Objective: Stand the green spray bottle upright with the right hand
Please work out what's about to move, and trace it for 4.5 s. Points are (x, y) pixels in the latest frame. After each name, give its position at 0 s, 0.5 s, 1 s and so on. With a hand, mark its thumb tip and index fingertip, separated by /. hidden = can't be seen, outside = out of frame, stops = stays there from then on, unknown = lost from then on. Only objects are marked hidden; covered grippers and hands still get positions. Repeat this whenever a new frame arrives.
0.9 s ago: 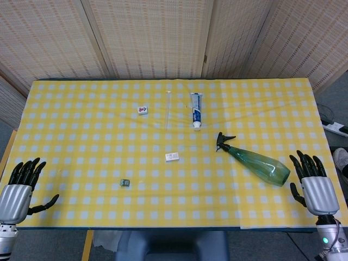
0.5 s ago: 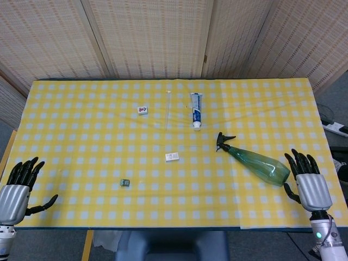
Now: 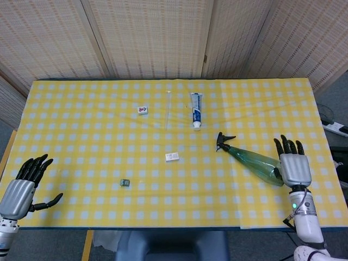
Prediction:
green spray bottle: (258, 163) (258, 163) (258, 160) (252, 152) (243, 138) (235, 150) (239, 157) (247, 162) (251, 164) (252, 164)
left robot hand: (63, 194)/(53, 159) (53, 192)/(41, 158) (52, 191)/(38, 157) (52, 192)/(40, 158) (55, 197)/(46, 162) (51, 198)/(42, 162) (50, 197)/(40, 162) (51, 197)/(41, 162) stops
right robot hand: (275, 169)/(275, 139) (250, 166)/(247, 140) (244, 165)/(242, 141) (240, 157)/(240, 137) (238, 148)/(243, 127) (232, 159)/(235, 139) (237, 165)/(240, 145) (245, 173)/(247, 150) (256, 180)/(262, 152) (276, 185)/(282, 155)

